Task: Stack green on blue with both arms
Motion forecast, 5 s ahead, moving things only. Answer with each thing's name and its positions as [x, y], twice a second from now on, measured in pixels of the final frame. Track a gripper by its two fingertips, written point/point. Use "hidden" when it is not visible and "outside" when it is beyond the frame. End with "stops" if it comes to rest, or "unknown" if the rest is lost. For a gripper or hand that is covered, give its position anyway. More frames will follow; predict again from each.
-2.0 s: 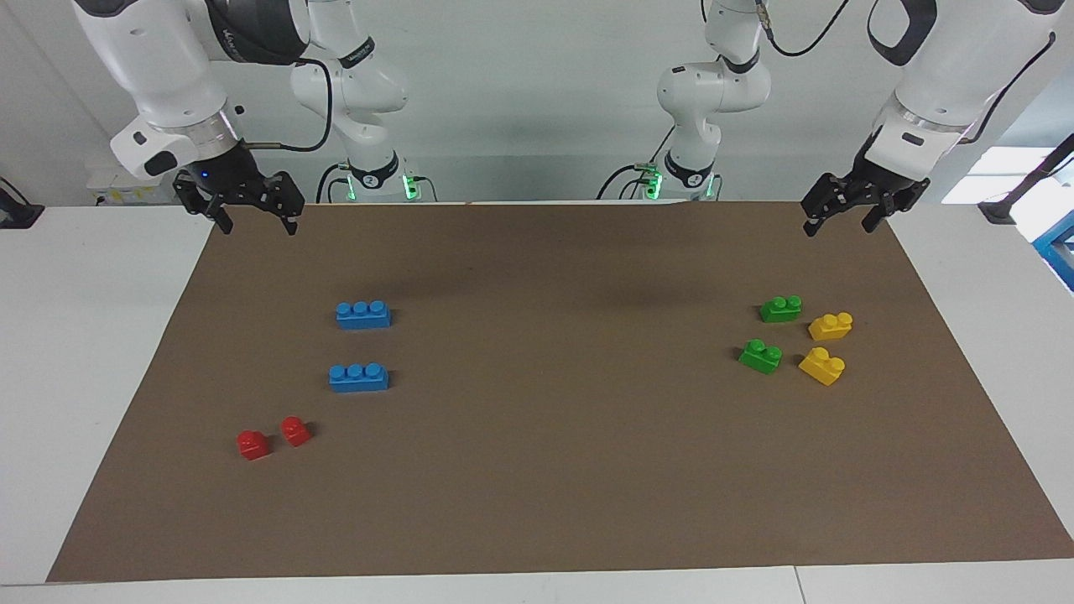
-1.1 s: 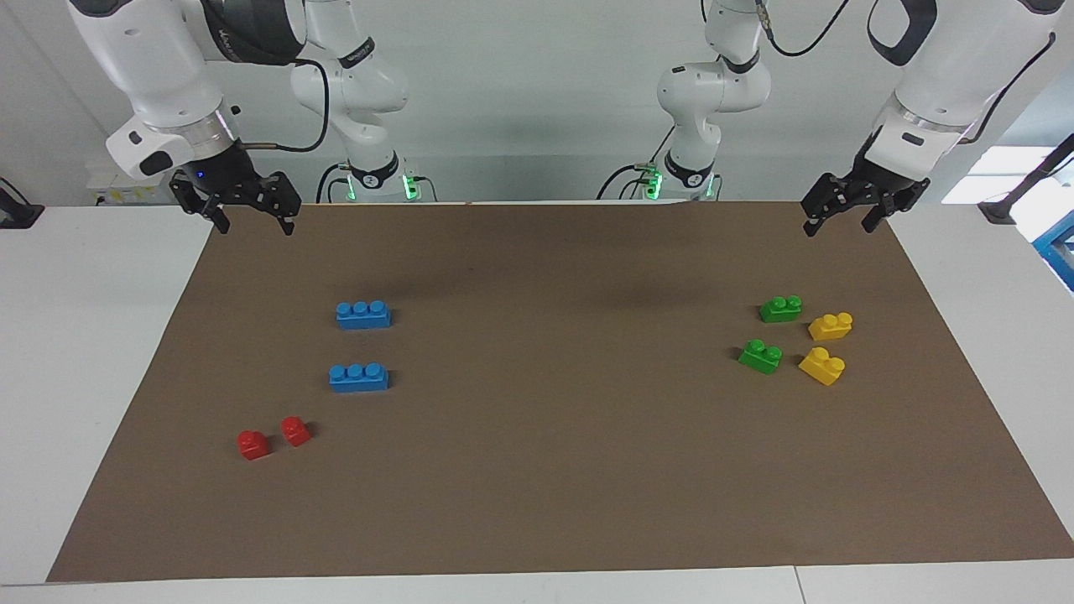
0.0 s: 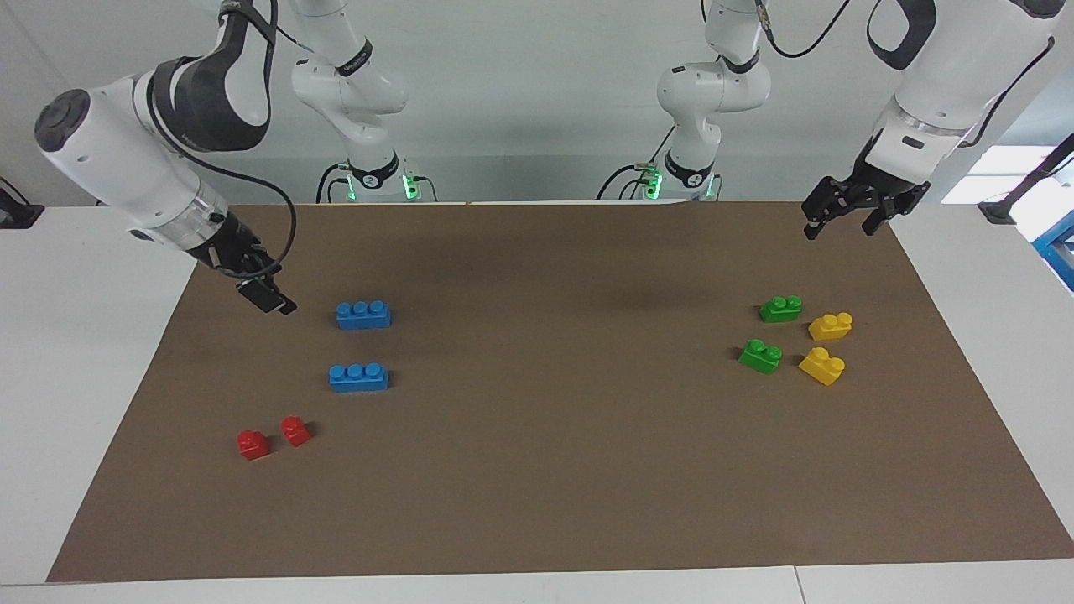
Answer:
long blue brick: [357, 377] [357, 377] [357, 377] [357, 377] [357, 377] [357, 377] [357, 377] [357, 377] [362, 375] [371, 379] [416, 365]
green brick: [760, 356] [760, 356] [760, 356] [760, 356] [760, 356] [760, 356] [760, 356] [760, 357] [763, 357] [752, 346] [716, 333]
robot's left gripper: [814, 234]/[868, 229] [812, 270]/[858, 257] [799, 310]/[826, 284] [793, 343]/[803, 310] [785, 367]/[790, 332] [774, 374]/[778, 339] [770, 379]/[772, 345] [769, 373]/[769, 360] [775, 376]/[775, 363] [767, 364]/[768, 350] [721, 347]/[721, 331]
robot's right gripper: [277, 274]/[291, 309] [309, 312]/[311, 353] [339, 332]/[335, 375] [342, 347]/[339, 389] [339, 353]/[336, 394] [340, 356]/[338, 396] [342, 357]/[339, 397] [344, 359]/[340, 397] [348, 371]/[347, 386] [359, 377]/[358, 391] [424, 357]/[424, 373]

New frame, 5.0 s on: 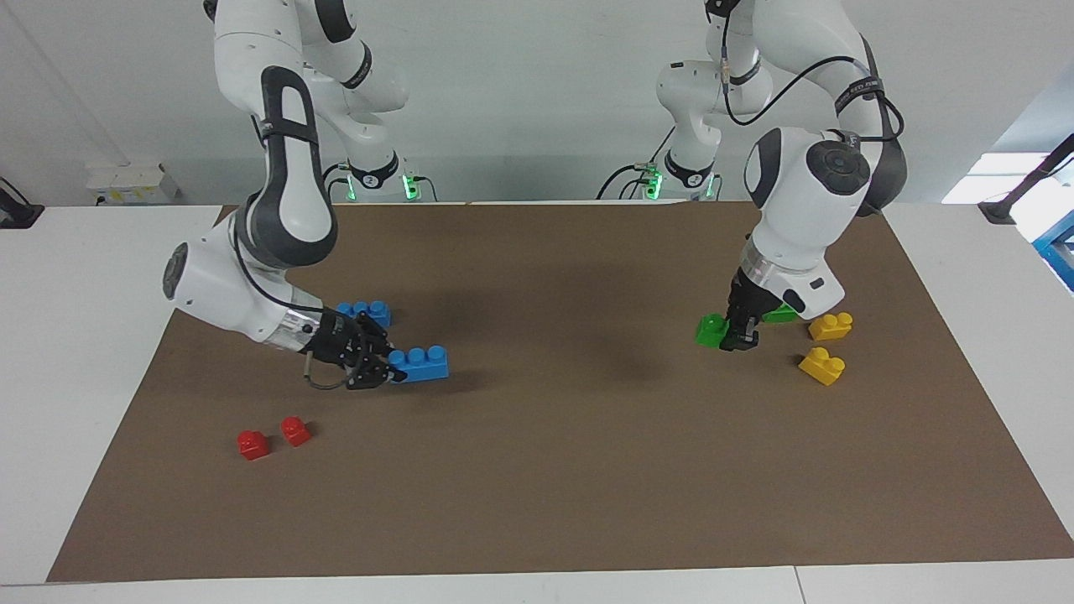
long blue brick: [418, 364] [518, 353] [540, 350] stops
green brick: [715, 332] [660, 321] [640, 317] [607, 310] [572, 311] [558, 322] [555, 330] stops
robot's left gripper: [720, 347]/[719, 331] [677, 337]/[674, 321] [653, 331]/[650, 315] [620, 325]/[618, 310] [587, 324]/[585, 310] [570, 339]/[568, 325] [568, 343]/[566, 329] stops
robot's right gripper: [427, 356]/[427, 372] [503, 346]/[503, 362] [529, 343]/[528, 358] stops

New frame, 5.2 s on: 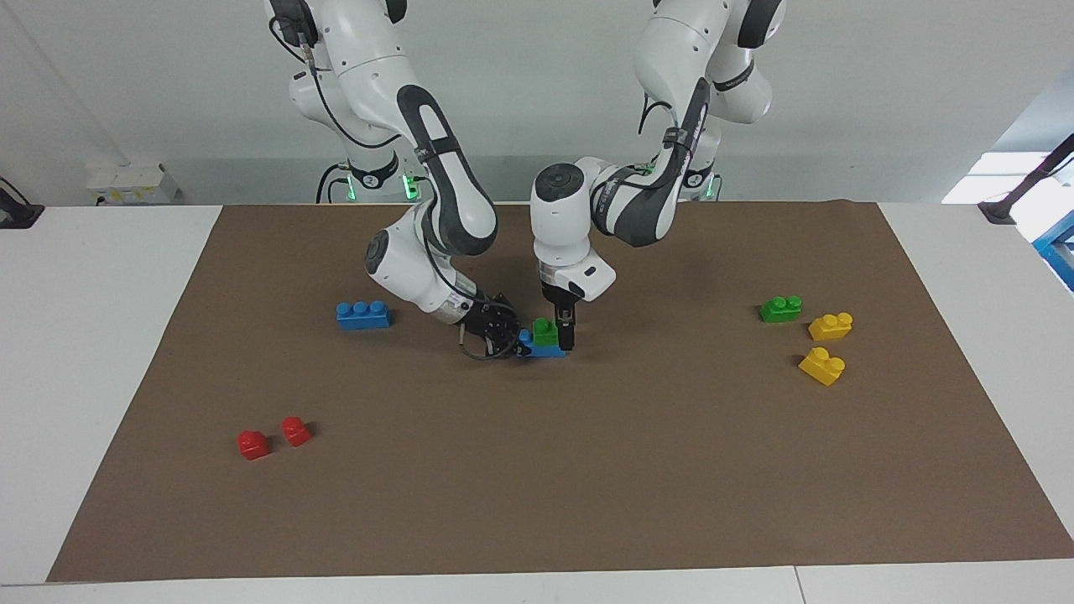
robot's left gripper: [565, 350]/[562, 322] [596, 336]/[593, 299] [644, 329]/[644, 291] [722, 331]/[730, 294] [795, 311]/[815, 280] [822, 285]/[863, 266] [829, 255]/[881, 246] [824, 244]/[878, 239] stops
robot's right gripper: [528, 339]/[528, 352] [525, 332]/[524, 365] [492, 343]/[493, 380] [402, 354]/[425, 381] [318, 349]/[364, 359] [286, 287]/[342, 288] [255, 270]/[314, 269] [253, 257]/[313, 252] [244, 254]/[305, 250] stops

